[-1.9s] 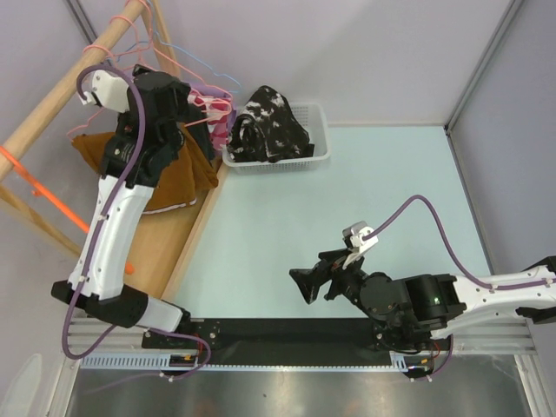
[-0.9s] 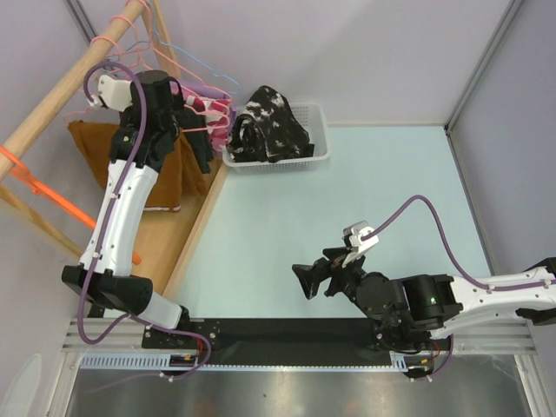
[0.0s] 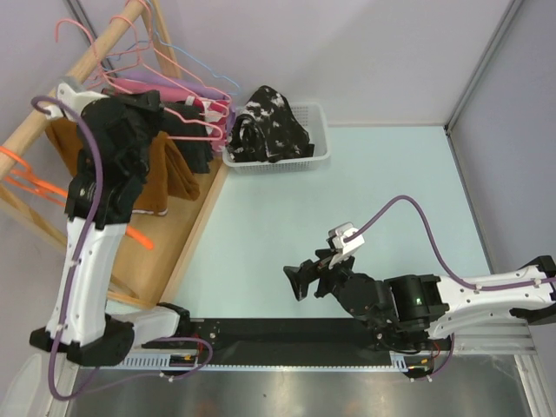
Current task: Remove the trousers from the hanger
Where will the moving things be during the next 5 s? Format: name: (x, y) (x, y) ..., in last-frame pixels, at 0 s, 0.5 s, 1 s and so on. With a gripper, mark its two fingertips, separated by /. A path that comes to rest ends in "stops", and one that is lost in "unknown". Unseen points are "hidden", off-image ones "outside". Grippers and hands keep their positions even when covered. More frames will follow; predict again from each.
brown trousers: (129, 165) (173, 199) (224, 209) (213, 223) (232, 209) (225, 210) (231, 208) (229, 208) (231, 206) (235, 202) (236, 201)
pink wire hanger: (130, 102) (166, 150) (202, 174) (207, 176) (209, 177) (210, 174) stops
robot's left gripper: (154, 92)/(154, 92) (180, 137)/(180, 137) (218, 170)/(218, 170) (226, 177)/(226, 177) (230, 177)/(230, 177) (231, 174)/(231, 174) stops
robot's right gripper: (286, 266)/(315, 251) (289, 269)/(318, 250) (254, 266)/(279, 238) (230, 242)/(257, 216) (224, 248)/(251, 220) (231, 235)/(257, 208) (234, 239)/(259, 211) (229, 237)/(254, 209) (232, 230)/(258, 204) (236, 215)/(262, 192) (239, 209)/(266, 187)

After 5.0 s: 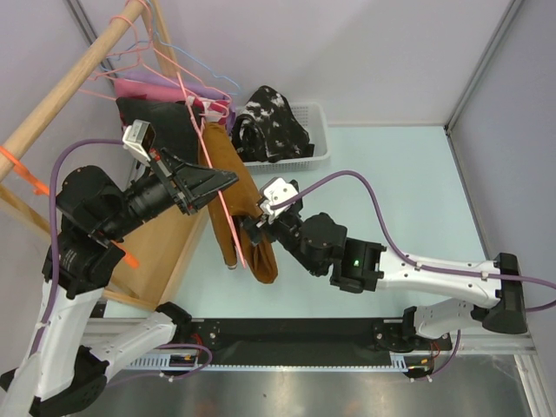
brown trousers: (236, 201) (248, 201) (235, 203) (234, 198) (231, 202) (233, 203) (237, 202) (250, 185) (271, 141) (322, 112) (330, 94)
pink wire hanger: (213, 172) (217, 172) (217, 172) (216, 172) (212, 176) (205, 177) (205, 177) (208, 183) (213, 189) (198, 189) (196, 177)
robot's left gripper: (235, 176)/(235, 176) (240, 176)/(240, 176) (240, 175)/(240, 175) (239, 176)/(239, 176) (232, 181)/(232, 181) (226, 176)/(226, 176) (224, 180)/(224, 180) (232, 198)/(232, 198) (227, 213)/(227, 213) (216, 215)/(216, 215) (214, 206)/(214, 206)
robot's right gripper: (239, 210)/(266, 187) (250, 209)/(277, 187) (230, 201)/(251, 185) (235, 188)/(235, 188) (238, 192)/(238, 191) (243, 195)/(244, 195) (251, 178)/(252, 178) (275, 160)/(275, 160) (310, 91)/(310, 90) (354, 60)/(354, 60) (345, 38)/(345, 38)

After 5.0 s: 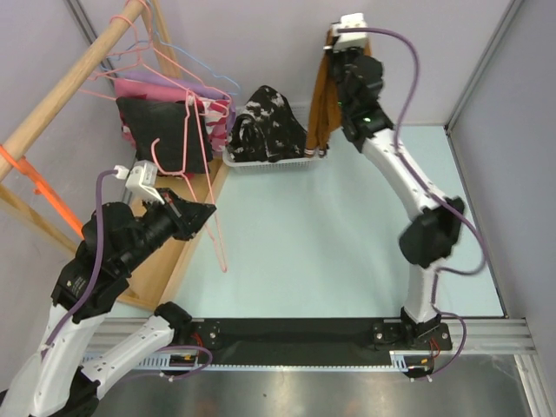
brown trousers: (330, 94) (278, 109) stops
pink wire hanger: (196, 176) (200, 167) (199, 167) (194, 169) (194, 174) (197, 184) (189, 187) (188, 188) (191, 168) (150, 151) (104, 127)
robot's left gripper: (214, 206)/(214, 206) (218, 198)/(218, 198) (218, 198)/(218, 198) (216, 196)/(216, 196) (219, 195)/(219, 195) (223, 200)/(223, 200) (221, 200)/(221, 200) (217, 209)/(223, 201) (202, 222)/(203, 234) (197, 254)/(197, 279) (184, 262)/(188, 289)
robot's right gripper: (338, 37)/(338, 37) (260, 99)/(261, 98) (253, 113)/(275, 107) (263, 113)/(298, 105) (268, 238)/(292, 206) (231, 273)/(249, 242) (238, 243)/(238, 243) (238, 237)/(238, 237) (253, 219)/(253, 219) (213, 196)/(213, 196) (170, 179)/(170, 179)

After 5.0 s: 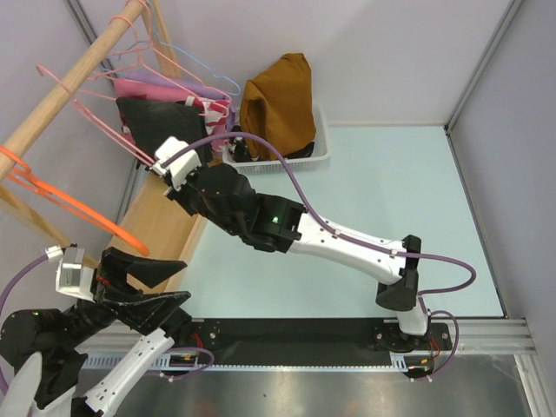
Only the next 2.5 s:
pink wire hanger: (104, 127) (103, 140) (107, 155) (103, 151) (98, 153) (97, 150)
orange plastic hanger: (66, 203) (66, 203) (67, 203) (71, 195) (73, 199) (75, 190)
robot's left gripper: (185, 262)/(189, 289) (178, 264)/(185, 292) (197, 265)/(203, 289) (228, 270)/(231, 289) (260, 272)/(264, 280) (260, 256)/(259, 266)
robot's right gripper: (172, 179)/(172, 179) (169, 191)/(169, 191) (179, 216)/(193, 201) (228, 230)/(256, 204) (308, 244)/(333, 232) (328, 256)/(343, 255)

